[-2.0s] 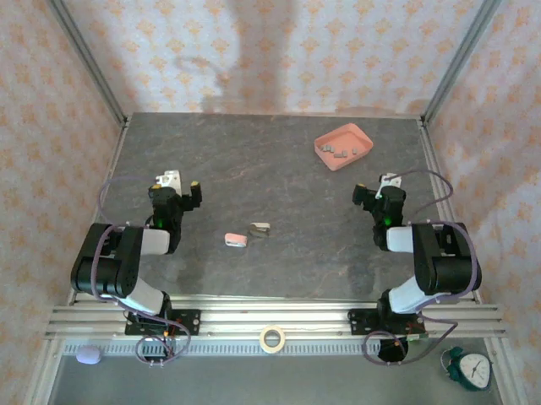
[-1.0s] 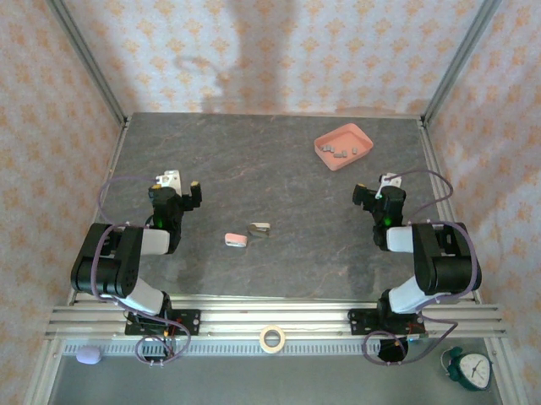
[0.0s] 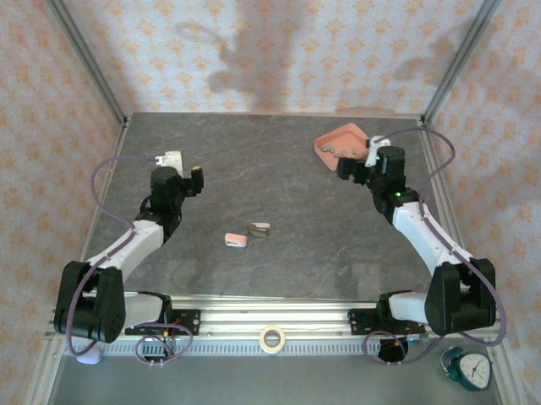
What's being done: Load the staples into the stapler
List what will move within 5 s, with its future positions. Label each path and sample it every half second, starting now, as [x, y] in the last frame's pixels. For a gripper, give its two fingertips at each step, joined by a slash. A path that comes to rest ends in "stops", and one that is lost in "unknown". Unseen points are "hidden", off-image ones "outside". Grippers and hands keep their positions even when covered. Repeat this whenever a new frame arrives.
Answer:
pink stapler: [236, 240] [236, 240] [236, 240] [236, 240] [236, 240] [238, 236] [242, 230] [257, 230] [271, 230] [277, 230] [276, 229]
robot's left gripper: [168, 171]/[195, 169] [187, 201]/[207, 195] [188, 224]/[206, 215] [190, 226]/[208, 217] [190, 227]/[208, 218] [190, 226]/[209, 218] [200, 211]/[216, 208] [228, 205]/[241, 213] [257, 217]/[263, 234] [268, 221]/[271, 237] [269, 226]/[270, 238]
robot's right gripper: [344, 161]/[374, 162] [266, 220]/[285, 199] [234, 249]/[242, 226] [229, 246]/[235, 228] [228, 241]/[230, 232] [230, 241]/[231, 234] [239, 235]/[240, 228] [261, 225]/[263, 218] [274, 224]/[275, 218] [274, 232]/[274, 226] [272, 231]/[272, 225]

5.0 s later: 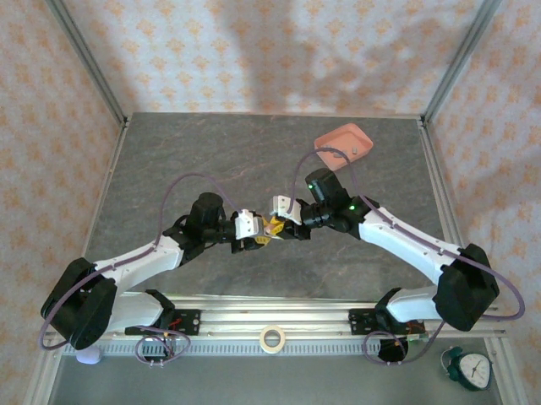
robot's left gripper: [269, 226]/[270, 238] [269, 230]/[269, 237] [269, 228]/[270, 240] [269, 231]/[270, 236] [269, 232]/[269, 236] [270, 234]/[270, 237] [274, 230]/[274, 234] [273, 221]/[276, 237] [271, 225]/[272, 234] [274, 228]/[275, 232] [283, 215]/[286, 226]
robot's right gripper: [272, 231]/[272, 225] [272, 230]/[272, 224] [271, 231]/[271, 225] [271, 236]/[270, 221] [268, 235]/[268, 223] [269, 230]/[269, 225] [271, 224]/[271, 219] [272, 224]/[272, 218] [272, 224]/[273, 220] [268, 218]/[269, 213] [267, 211]/[268, 206]

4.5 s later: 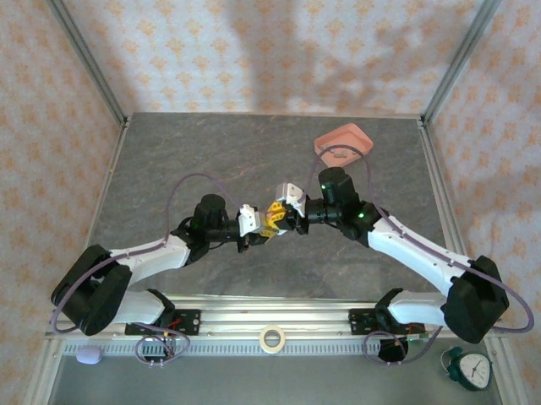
pink stapler: [276, 221] [276, 218] [276, 215] [281, 212] [286, 212] [285, 210] [284, 209] [285, 209] [271, 210] stops
robot's left gripper: [274, 228]/[275, 233] [283, 215]/[285, 226] [282, 212]/[285, 228] [280, 211]/[284, 229] [272, 211]/[278, 232] [277, 205]/[285, 227] [284, 204]/[290, 223] [286, 215]/[288, 221] [270, 216]/[272, 221] stops
robot's right gripper: [269, 218]/[269, 213] [267, 211]/[268, 207] [267, 211]/[267, 207] [272, 207]/[273, 202] [277, 205]/[278, 201] [276, 204]/[277, 200] [275, 203]/[276, 199] [276, 205]/[277, 200] [279, 208]/[290, 196] [275, 217]/[289, 207] [270, 208]/[284, 201]

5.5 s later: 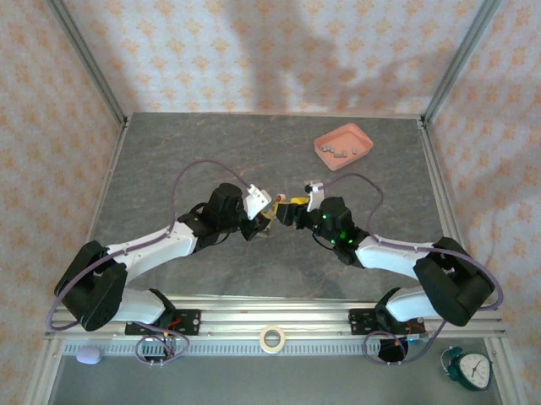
pink stapler: [275, 204] [265, 190] [239, 190] stops
beige and brown stapler: [259, 230] [259, 230] [259, 230] [259, 230] [259, 230] [259, 230] [259, 230] [259, 230] [259, 230] [264, 222] [268, 214]
robot's left gripper: [267, 214]/[270, 217] [260, 200]/[263, 202] [236, 197]/[239, 197] [234, 197]/[239, 197] [224, 192]/[243, 193] [210, 218]/[232, 217] [204, 236]/[226, 232] [204, 238]/[226, 233] [205, 238]/[225, 233] [215, 237]/[233, 232] [230, 233]/[245, 230]
robot's right gripper: [278, 203]/[292, 200] [281, 200]/[298, 198] [284, 203]/[301, 204] [285, 206]/[302, 207] [282, 206]/[299, 204] [269, 223]/[285, 211] [263, 237]/[272, 218] [263, 240]/[269, 224] [263, 235]/[267, 226] [268, 227]/[271, 221] [273, 221]/[276, 215]

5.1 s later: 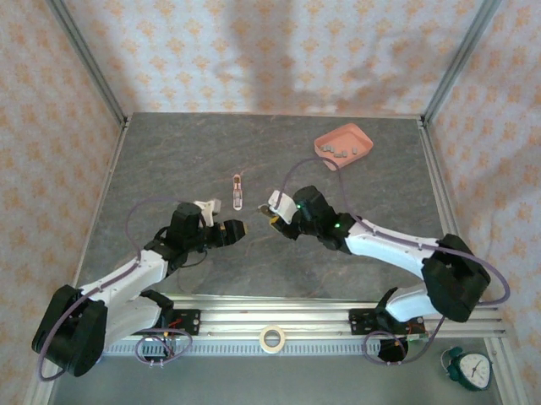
beige and brown stapler: [269, 213] [269, 211] [267, 213] [267, 215] [266, 215] [262, 218] [260, 225] [262, 232] [262, 232] [261, 230] [264, 223]
robot's left gripper: [232, 231]/[246, 228] [242, 225]/[254, 224] [250, 218]/[260, 219] [254, 214]/[263, 216] [260, 213]/[266, 214] [261, 213]/[265, 215] [258, 226]/[260, 232] [260, 231]/[261, 238] [261, 233]/[262, 240] [257, 222]/[261, 238] [246, 212]/[259, 226]
robot's right gripper: [274, 219]/[277, 213] [276, 215]/[279, 209] [274, 217]/[276, 211] [271, 217]/[273, 211] [270, 219]/[271, 212] [273, 221]/[280, 203] [277, 232]/[279, 215] [272, 243]/[270, 227] [269, 241]/[268, 232] [267, 233]/[267, 231] [280, 212]/[282, 211]

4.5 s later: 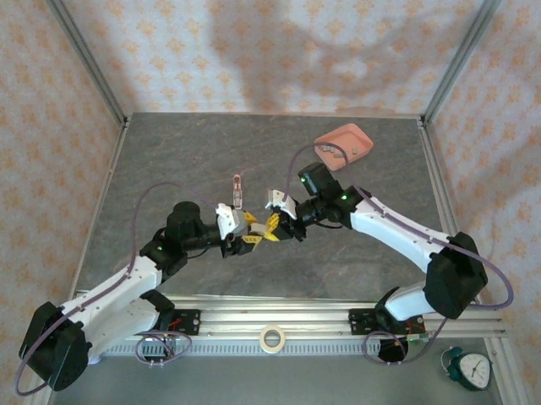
beige and brown stapler: [261, 230] [264, 223] [266, 216] [268, 211] [268, 215] [271, 216] [272, 213] [270, 213] stops
robot's left gripper: [256, 221]/[261, 237] [246, 213]/[259, 226] [260, 215]/[272, 227] [261, 211]/[272, 220] [246, 209]/[260, 219] [252, 212]/[266, 225] [262, 216]/[274, 232] [263, 212]/[274, 226] [254, 211]/[265, 222] [243, 206]/[256, 217] [240, 200]/[256, 211]
robot's right gripper: [267, 233]/[267, 230] [280, 212]/[282, 211] [276, 213]/[278, 213] [274, 215]/[277, 215] [276, 220]/[278, 220] [281, 218]/[283, 218] [279, 215]/[281, 216] [277, 216]/[279, 216] [276, 217]/[278, 217] [276, 223]/[278, 223] [278, 227]/[280, 228]

